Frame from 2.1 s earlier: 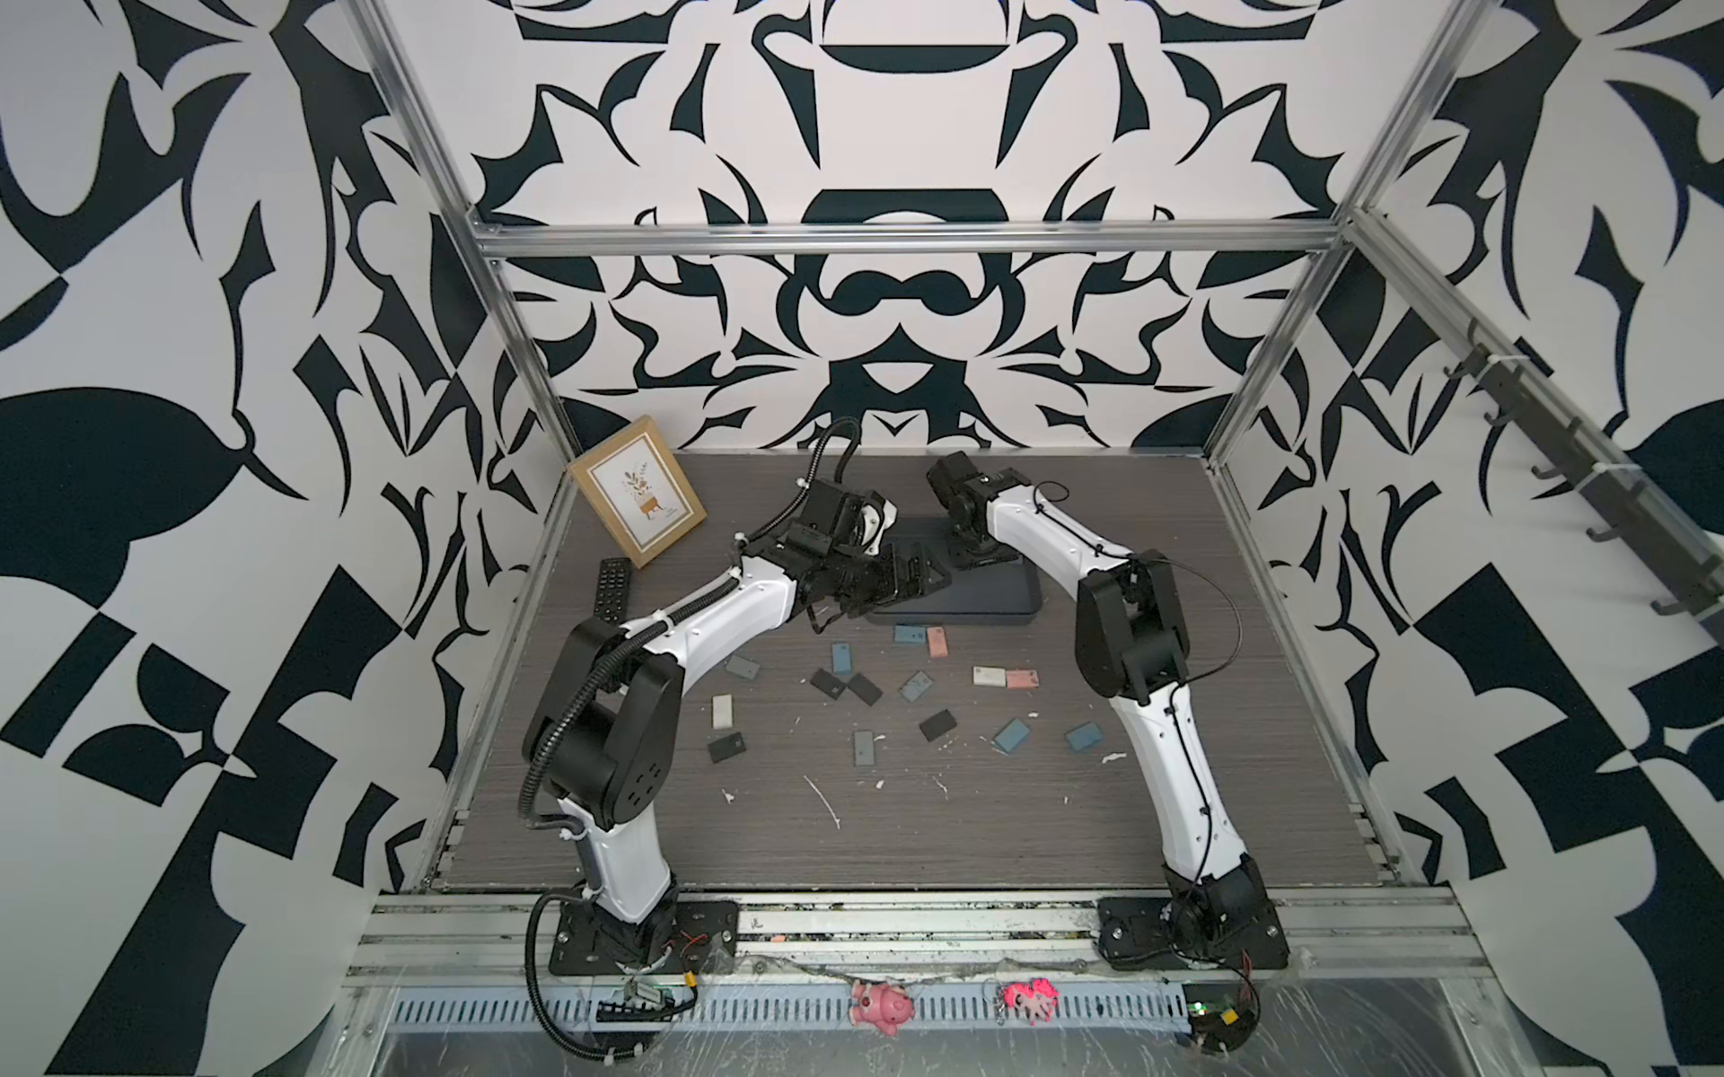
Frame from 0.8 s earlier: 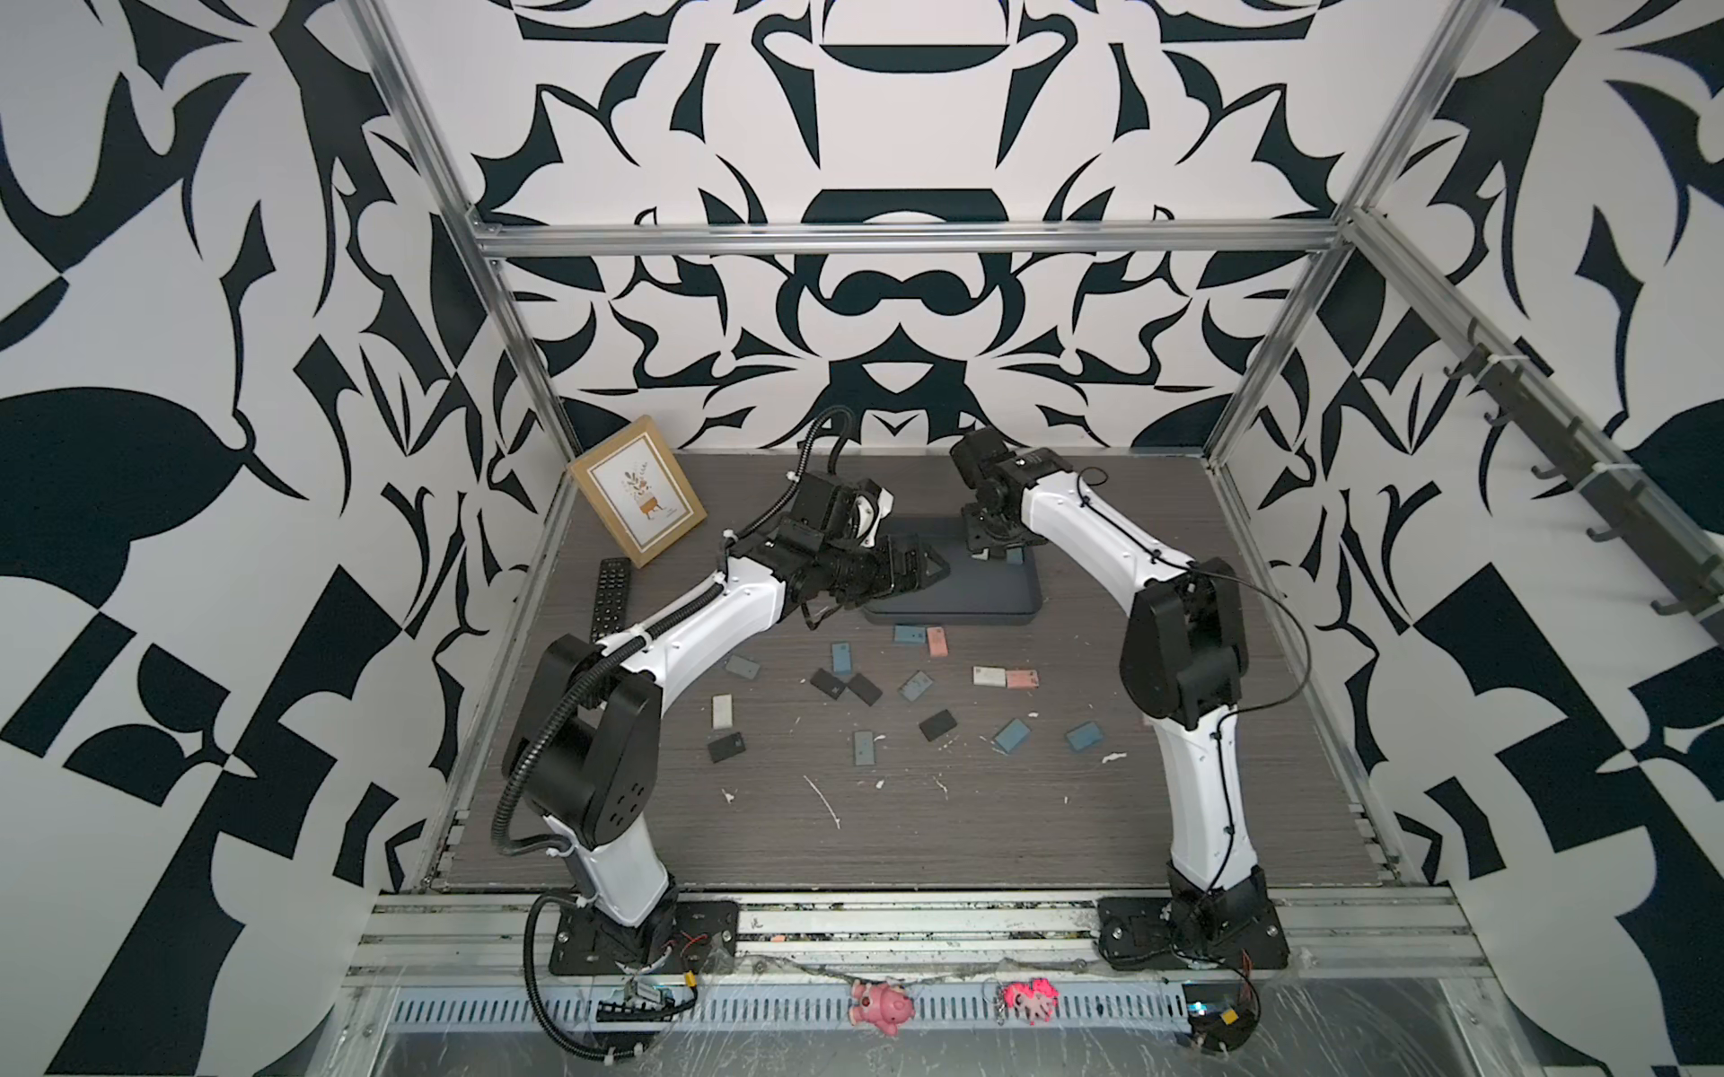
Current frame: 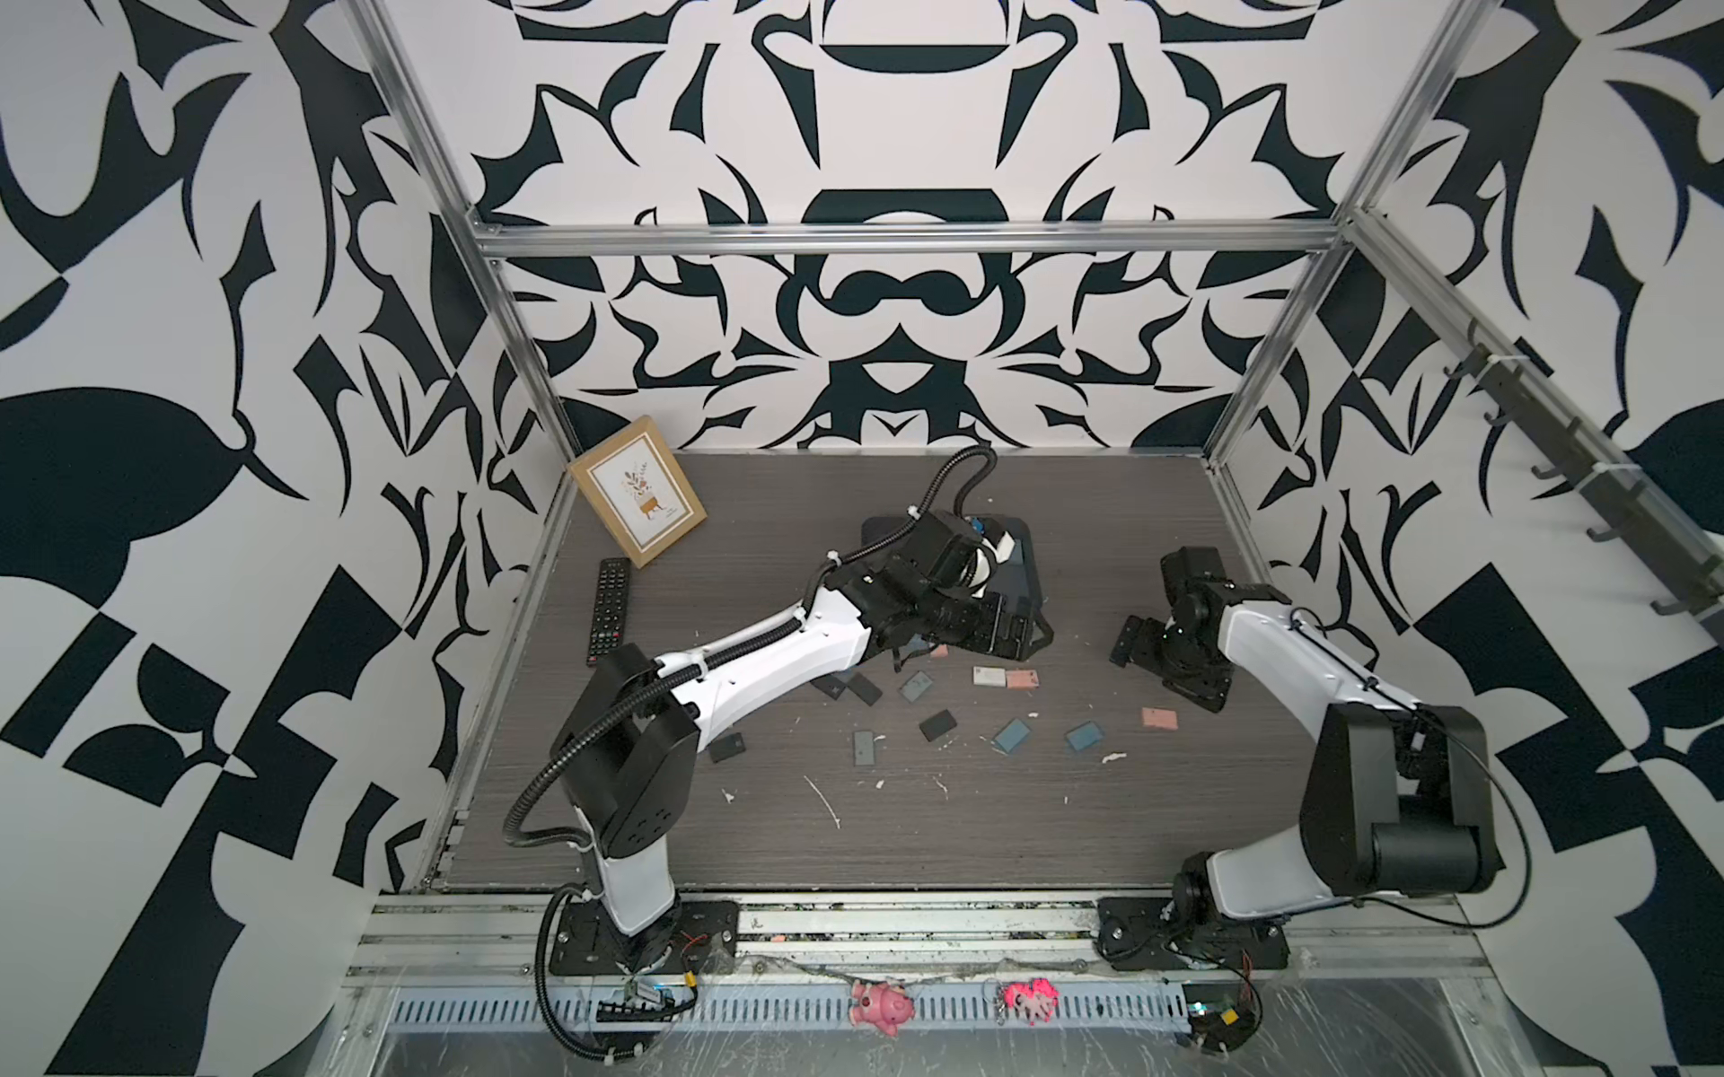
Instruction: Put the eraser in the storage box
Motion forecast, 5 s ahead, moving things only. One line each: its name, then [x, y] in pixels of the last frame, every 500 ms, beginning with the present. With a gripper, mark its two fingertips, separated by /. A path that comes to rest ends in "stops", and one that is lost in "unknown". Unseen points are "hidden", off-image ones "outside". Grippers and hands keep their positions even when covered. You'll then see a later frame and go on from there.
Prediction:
pink eraser: [1158, 719] [1158, 719] [1153, 716] [1148, 718] [1139, 719] [1131, 716] [1094, 635] [980, 549] [959, 549] stops
robot's left gripper: [987, 626]/[1049, 636] [995, 638]/[1057, 649] [996, 638]/[1057, 649] [996, 638]/[1058, 648] [996, 638]/[1058, 648] [994, 639]/[1055, 648] [941, 599]/[998, 594] [887, 572]/[937, 553] stops
robot's right gripper: [1120, 662]/[1185, 694] [1117, 686]/[1174, 732] [1122, 674]/[1168, 712] [1119, 686]/[1162, 719] [1124, 702]/[1149, 718] [1124, 705]/[1140, 713] [1086, 629]/[1101, 633] [975, 538]/[988, 540] [946, 549]/[959, 550] [944, 544]/[957, 546] [956, 537]/[969, 539]

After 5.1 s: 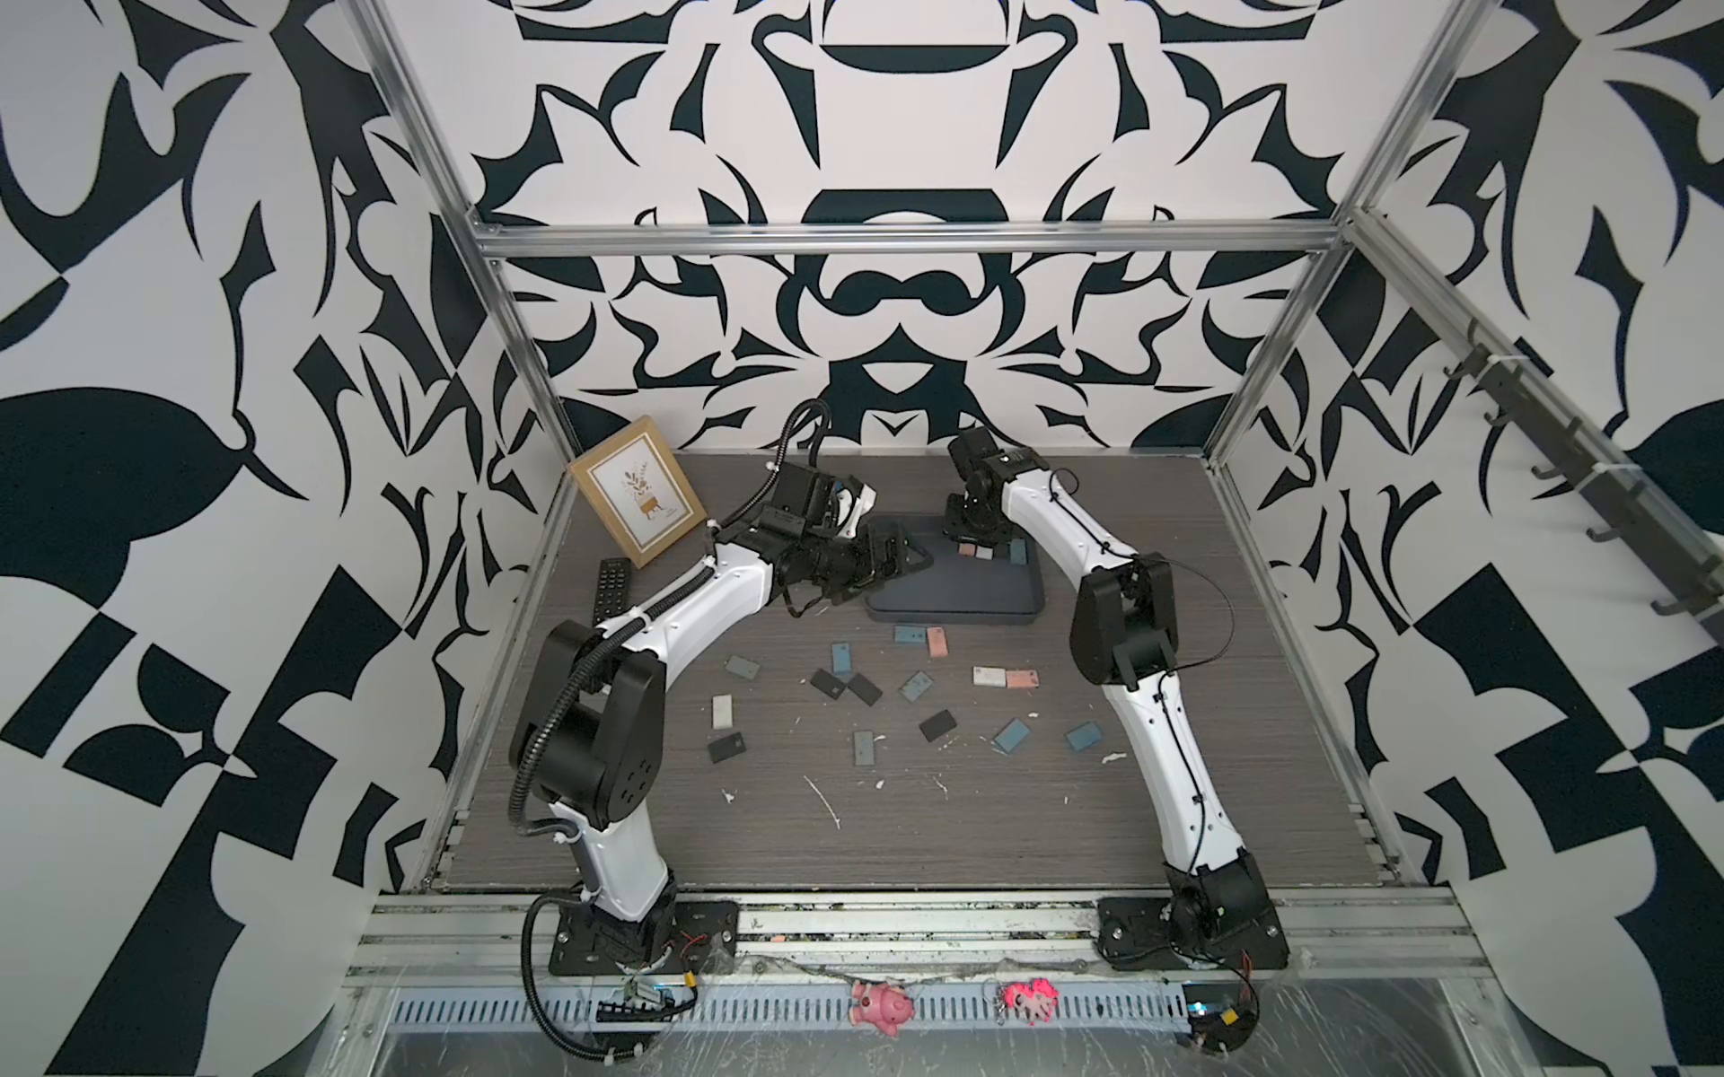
robot's left gripper: [884, 583]/[931, 561] [884, 583]/[931, 561] [884, 583]/[931, 561] [884, 583]/[931, 561] [876, 580]/[926, 561] [816, 573]/[879, 563] [727, 622]/[797, 609] [715, 668]/[776, 635] [727, 678]/[776, 643] [734, 667]/[771, 643] [736, 661]/[769, 649]
robot's right gripper: [957, 537]/[971, 539] [956, 532]/[973, 535] [957, 534]/[977, 537] [957, 534]/[977, 537] [953, 533]/[977, 536] [942, 499]/[1001, 504] [908, 571]/[974, 558] [864, 675]/[925, 644] [874, 680]/[936, 651] stops

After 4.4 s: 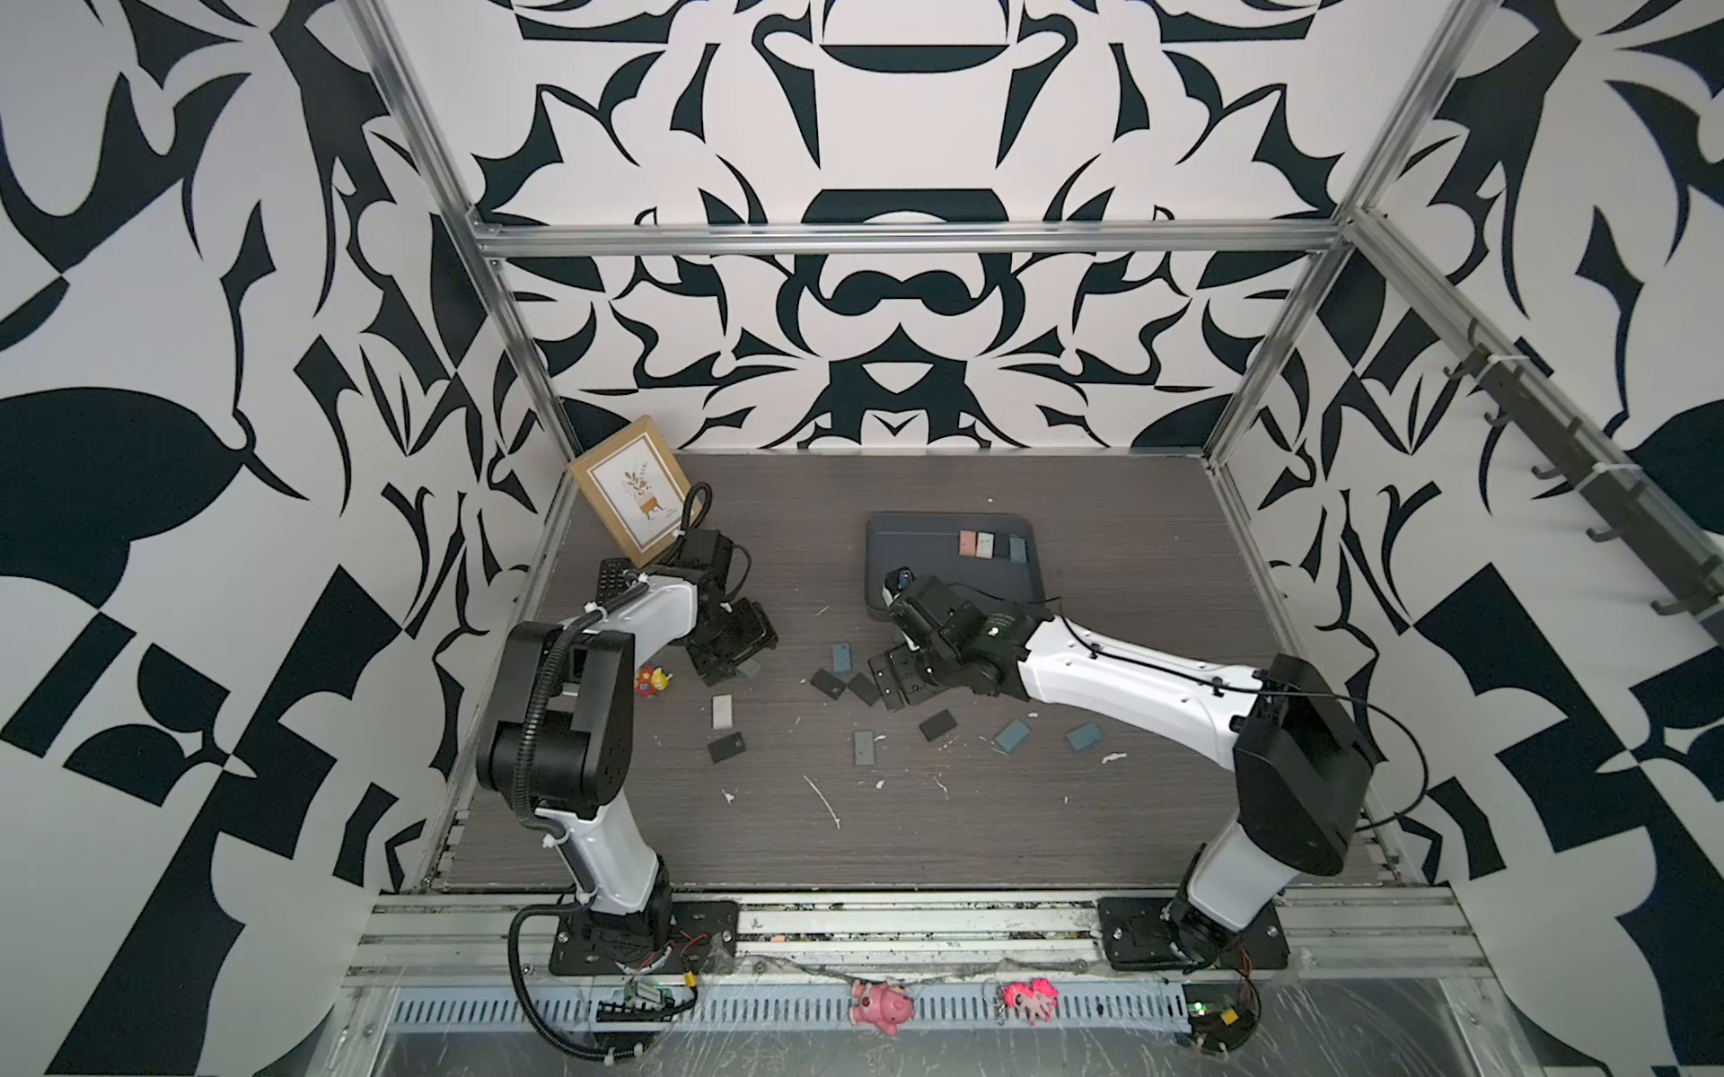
grey eraser: [741, 668] [743, 667] [745, 665] [746, 665] [746, 662] hidden hidden hidden hidden hidden [945, 547]
robot's left gripper: [733, 672]/[772, 645] [736, 661]/[767, 646] [735, 663]/[763, 657] [739, 664]/[758, 660] [754, 660]/[769, 656] [825, 563]/[840, 561] [904, 543]/[918, 542] [930, 536]/[943, 534] [935, 543]/[948, 541] stops
robot's right gripper: [878, 680]/[940, 651] [884, 676]/[947, 648] [888, 672]/[952, 645] [896, 658]/[961, 636] [950, 617]/[1016, 614] [1010, 587]/[1074, 601] [1021, 582]/[1084, 600] [1020, 590]/[1082, 611] stops

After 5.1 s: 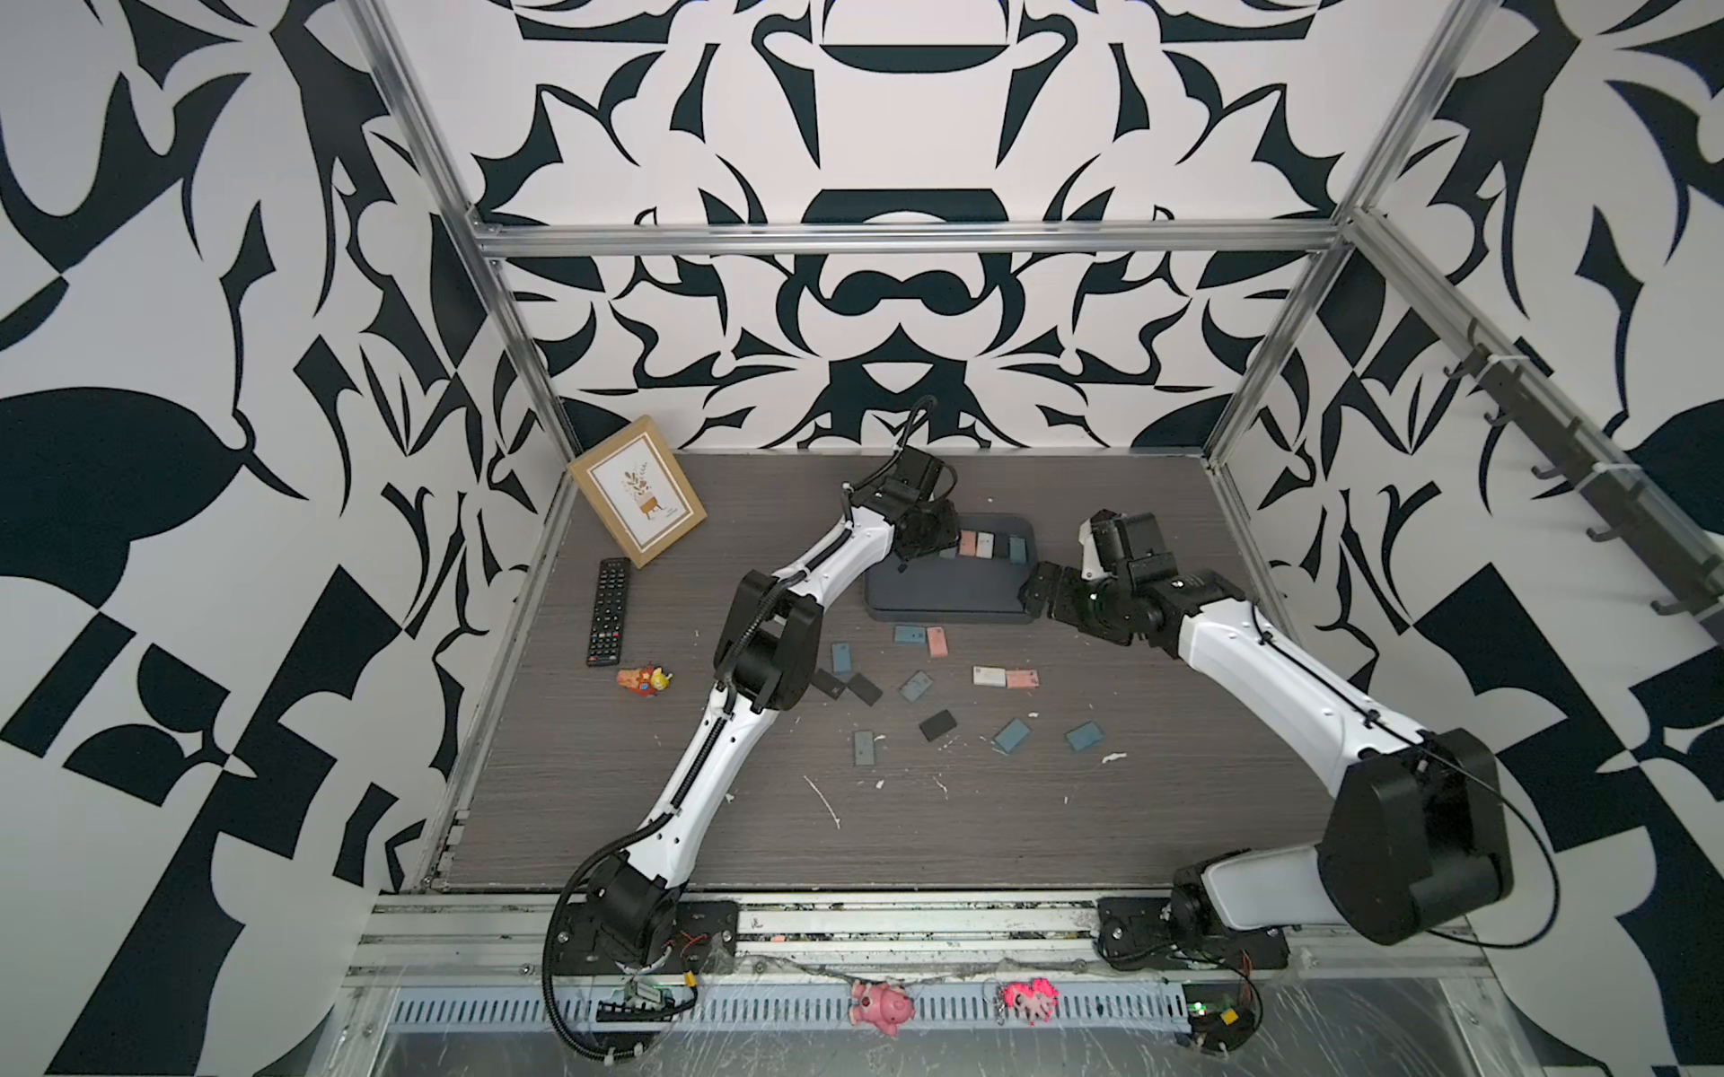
robot's left gripper: [941, 540]/[961, 534] [937, 544]/[966, 534] [919, 545]/[972, 525] [935, 564]/[985, 537] [946, 566]/[993, 535] [956, 558]/[1000, 526] [958, 560]/[1003, 529] [959, 560]/[1011, 533] [936, 604]/[996, 588] [916, 661]/[978, 652] [920, 660]/[981, 650]
robot's right gripper: [1021, 593]/[1082, 615] [1021, 594]/[1082, 615] [1025, 586]/[1087, 608] [1027, 589]/[1088, 610] [1030, 593]/[1092, 614] [1032, 596]/[1094, 616] [1033, 597]/[1096, 618] [1059, 627]/[1128, 648] [1081, 713]/[1151, 739] [1060, 745]/[1123, 773] [1056, 731]/[1099, 757]

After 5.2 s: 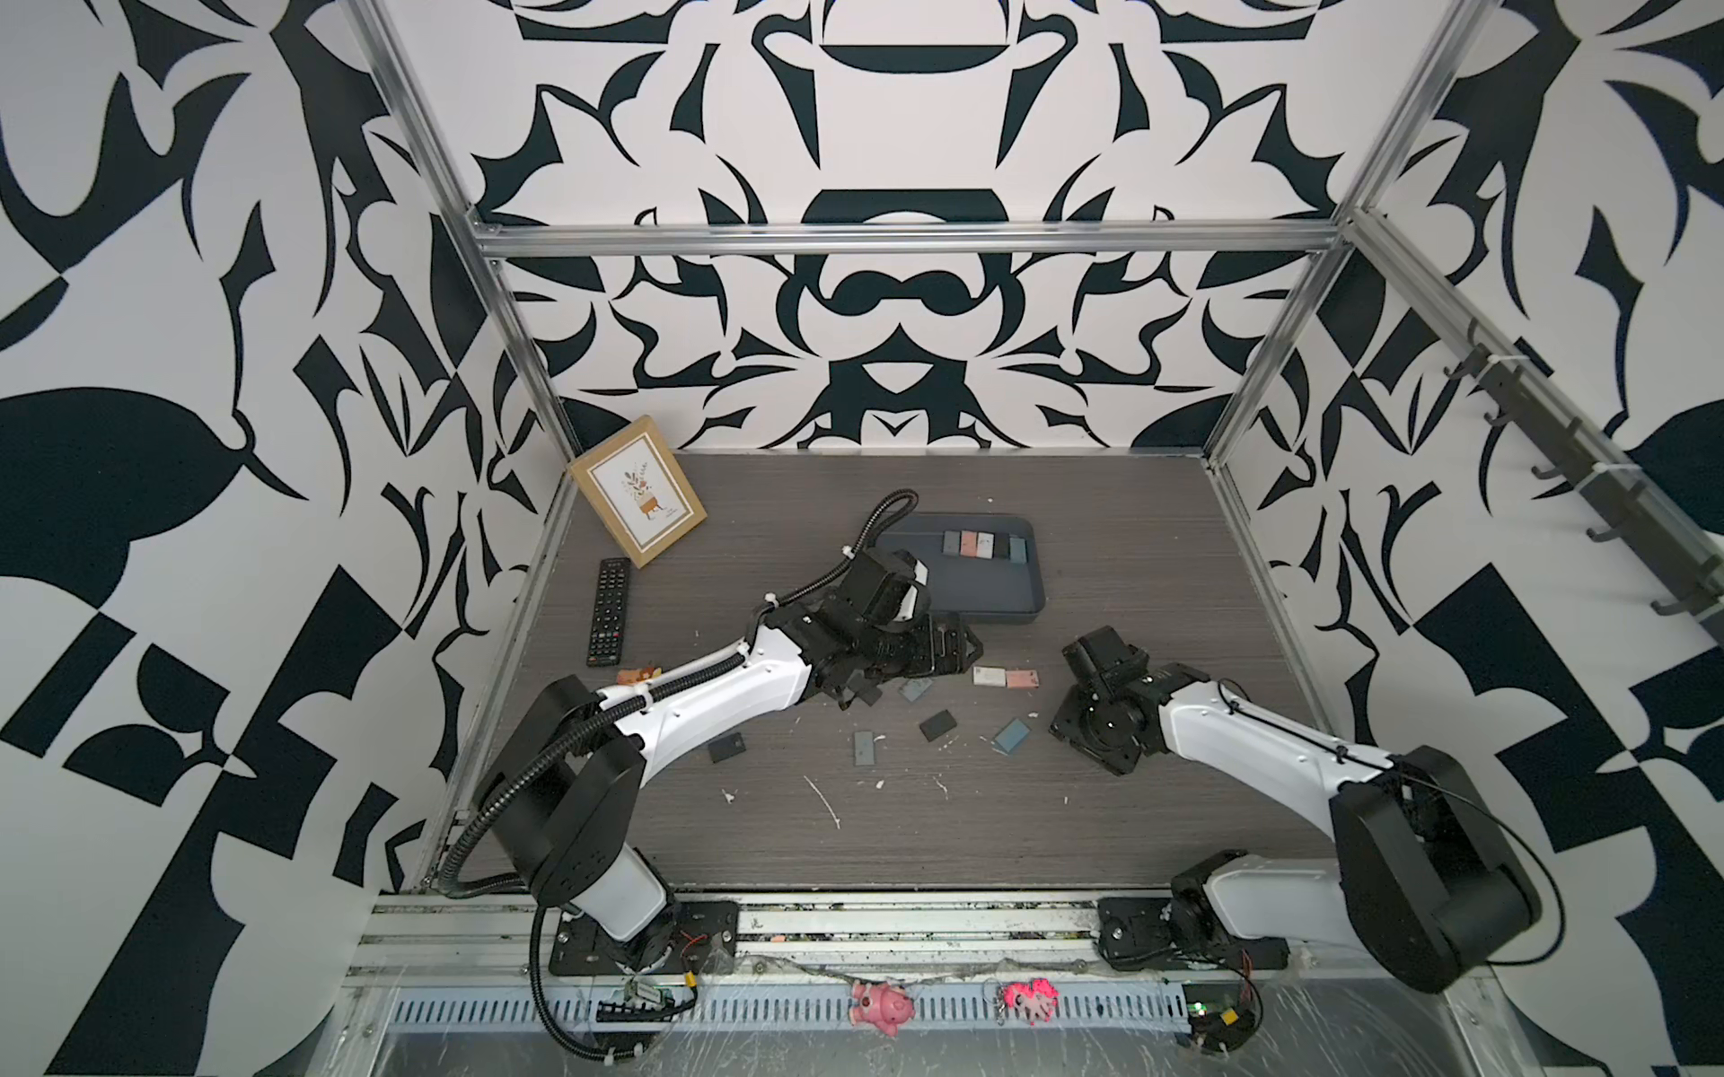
robot's left gripper: [920, 660]/[981, 651] [923, 659]/[984, 649] [923, 659]/[983, 649] [897, 627]/[963, 623] [826, 578]/[890, 563] [838, 583]/[896, 566] stops
robot's right gripper: [1059, 729]/[1095, 752] [1066, 725]/[1087, 737] [1068, 726]/[1085, 732] [1047, 640]/[1062, 643] [982, 560]/[996, 561] [925, 543]/[938, 544] [915, 543]/[929, 544] [919, 534]/[934, 536] stops

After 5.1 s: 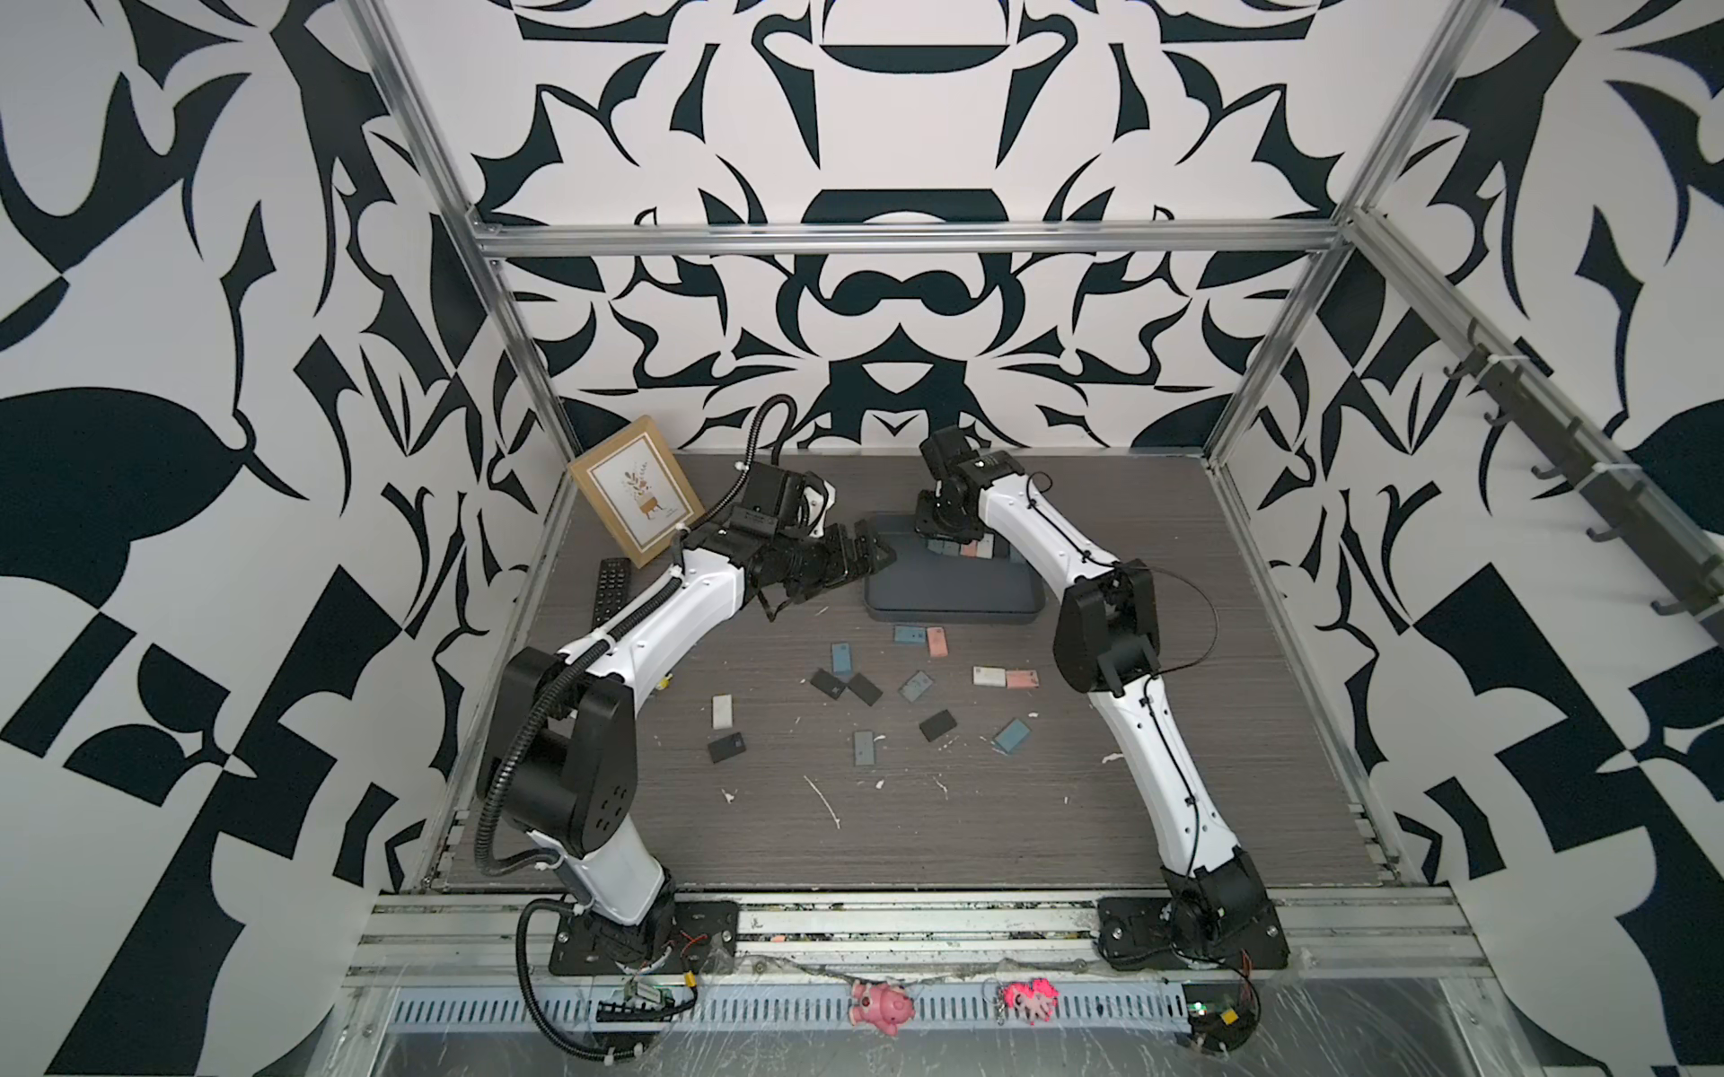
robot's left gripper: [840, 578]/[893, 557] [840, 578]/[893, 557] [840, 579]/[893, 556] [841, 579]/[893, 556] [839, 578]/[891, 555] [820, 572]/[876, 552] [743, 589]/[811, 570] [697, 683]/[764, 658] [685, 711]/[750, 679] [700, 716]/[757, 686] [712, 716]/[755, 693]
robot's right gripper: [923, 530]/[943, 533] [925, 534]/[941, 535] [922, 535]/[937, 536] [916, 537]/[936, 537] [915, 536]/[939, 536] [920, 499]/[961, 499] [925, 544]/[990, 539] [893, 642]/[958, 616] [895, 677]/[960, 651] [887, 681]/[952, 659] [888, 685]/[953, 664]

